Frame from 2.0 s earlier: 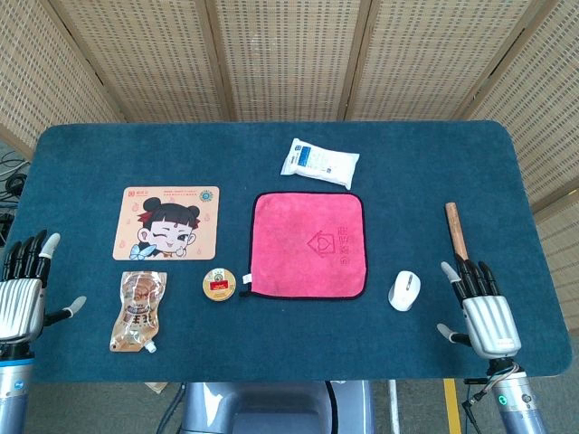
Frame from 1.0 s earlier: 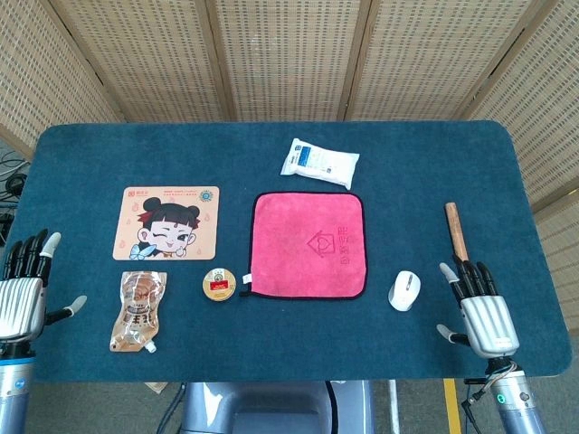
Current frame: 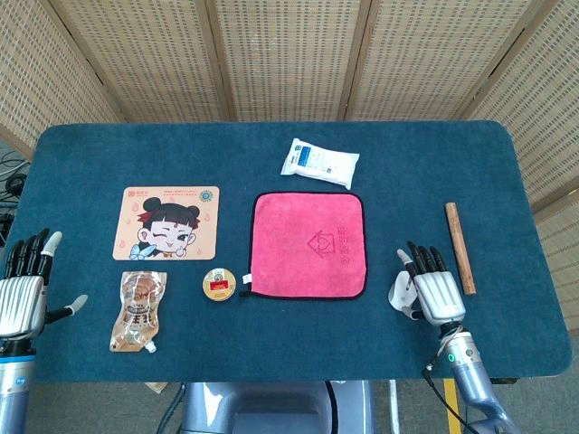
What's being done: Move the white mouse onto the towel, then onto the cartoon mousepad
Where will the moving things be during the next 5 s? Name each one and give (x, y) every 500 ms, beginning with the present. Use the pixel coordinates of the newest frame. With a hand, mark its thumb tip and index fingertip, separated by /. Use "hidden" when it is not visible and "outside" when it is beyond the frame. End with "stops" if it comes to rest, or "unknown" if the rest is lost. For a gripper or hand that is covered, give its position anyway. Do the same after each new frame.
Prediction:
left robot hand: (86, 297)/(60, 233) (90, 297)/(65, 234) (91, 297)/(68, 234) (91, 297)/(68, 234) (91, 297)/(68, 234) (92, 298)/(68, 234) (93, 299)/(70, 235) stops
right robot hand: (404, 308)/(399, 250) (411, 307)/(409, 250) (409, 307)/(406, 251) (404, 305)/(401, 250) (398, 303)/(393, 249) (396, 303)/(390, 247) (406, 304)/(399, 253) (405, 302)/(398, 261) (406, 300)/(400, 264) (404, 301)/(399, 265) (404, 302)/(397, 268)

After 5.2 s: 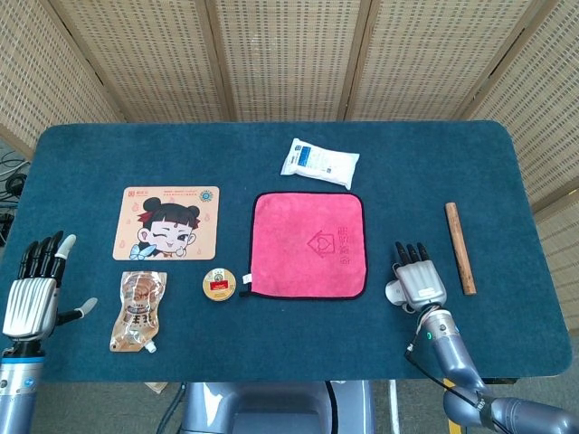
white computer mouse: (404, 289) (404, 290) (398, 283) (382, 276) (355, 267) (323, 255) (297, 259) (282, 261) (276, 261) stops
right robot hand: (404, 303)/(396, 269) (402, 304)/(394, 270) (397, 298)/(388, 265) (383, 292)/(371, 259) (356, 283)/(343, 252) (327, 270)/(310, 243) (302, 274)/(282, 248) (287, 276)/(266, 251) (282, 277)/(260, 252) (280, 276)/(257, 237) (334, 268)/(312, 216)

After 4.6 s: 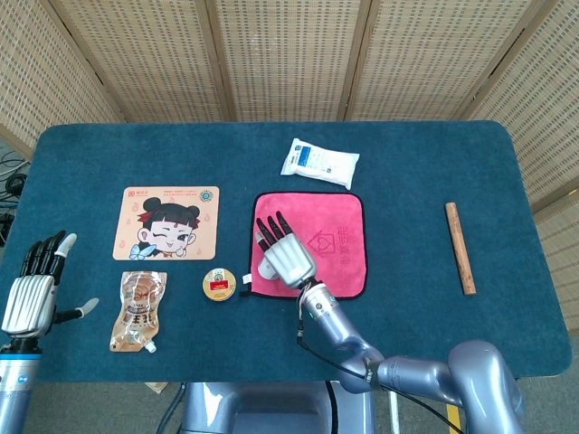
left robot hand: (98, 299)/(75, 234) (101, 302)/(82, 237) (108, 305)/(93, 240) (116, 304)/(105, 240) (130, 289)/(130, 227) (163, 263)/(189, 208) (213, 249)/(254, 212) (240, 255)/(282, 225) (252, 258)/(293, 230) (261, 261)/(301, 233) (267, 262)/(307, 235)
right robot hand: (279, 276)/(256, 233) (347, 266)/(326, 212) (405, 293)/(400, 238) (454, 316)/(462, 258) (464, 317)/(476, 255) (469, 314)/(484, 252) (478, 310)/(499, 248) (482, 309)/(507, 248) stops

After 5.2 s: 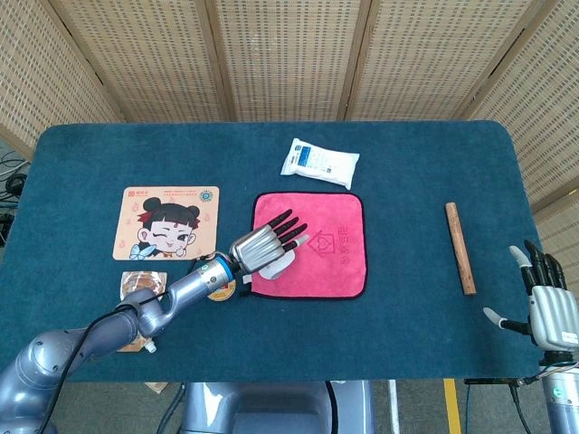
white computer mouse: (276, 261) (278, 261) (282, 262) (288, 263) (292, 262) (293, 262) (293, 262) (294, 262) (293, 263) (291, 259) (270, 242)
left robot hand: (269, 263)/(308, 236) (273, 267)/(312, 241) (280, 269)/(320, 246) (286, 271)/(328, 251) (292, 272)/(333, 250) (291, 270)/(328, 245) (294, 271)/(321, 251) (295, 271)/(315, 253) (294, 272)/(314, 254) (292, 268)/(312, 250) (271, 251)/(289, 232)

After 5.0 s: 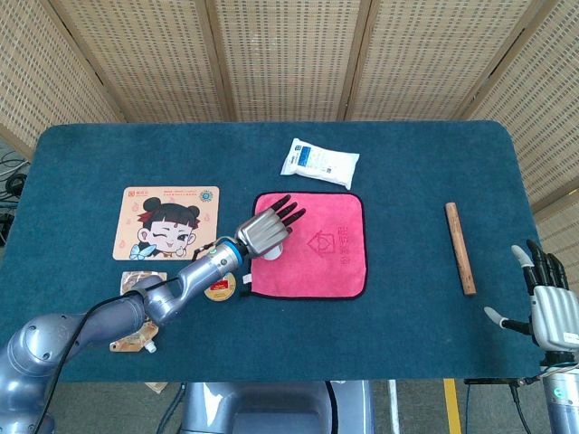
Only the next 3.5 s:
white computer mouse: (270, 242) (232, 232) (186, 225) (158, 222) (166, 226) stops
left robot hand: (271, 251)/(289, 232) (235, 242)/(252, 223) (189, 235)/(206, 216) (160, 234)/(178, 216) (169, 239)/(189, 224) (170, 240)/(196, 221) (170, 232)/(202, 198) (172, 220)/(202, 180)
right robot hand: (486, 308)/(513, 246) (487, 307)/(515, 246) (484, 308)/(510, 247) (483, 309)/(508, 248) (484, 308)/(509, 247) (483, 308)/(508, 247) (481, 309)/(505, 248) (479, 311)/(500, 250)

